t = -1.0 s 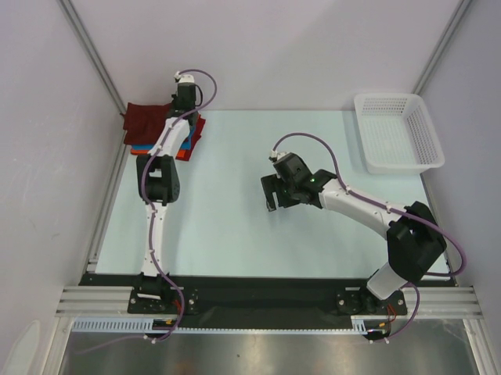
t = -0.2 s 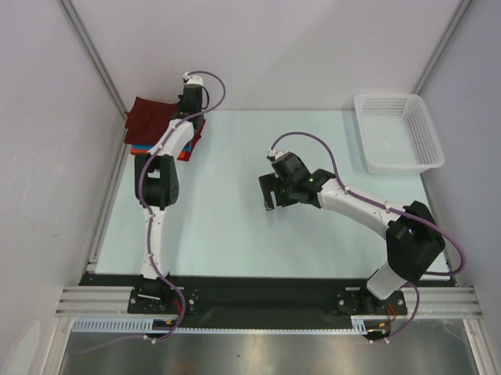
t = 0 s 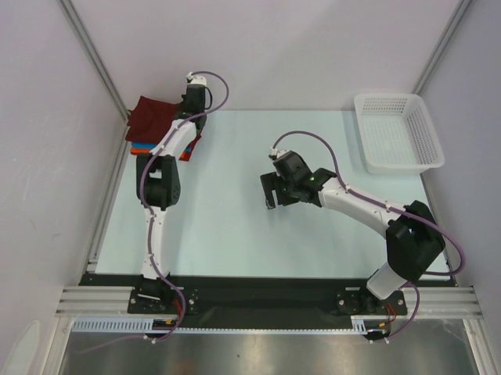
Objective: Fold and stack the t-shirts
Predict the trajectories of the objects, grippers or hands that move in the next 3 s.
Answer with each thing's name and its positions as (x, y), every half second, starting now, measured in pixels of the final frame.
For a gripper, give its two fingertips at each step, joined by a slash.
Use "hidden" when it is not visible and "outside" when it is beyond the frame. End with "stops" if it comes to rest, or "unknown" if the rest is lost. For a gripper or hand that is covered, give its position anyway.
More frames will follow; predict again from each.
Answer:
robot's left gripper: (192, 113)/(192, 113) (181, 109)/(193, 109) (124, 114)/(124, 114) (140, 122)/(140, 122) (138, 130)/(138, 130) (136, 134)/(136, 134) (193, 171)/(207, 165)
robot's right gripper: (268, 203)/(289, 197) (270, 202)/(291, 196) (268, 200)/(289, 194) (264, 198)/(284, 192) (261, 196)/(282, 190) (261, 199)/(282, 192) (299, 199)/(321, 202)

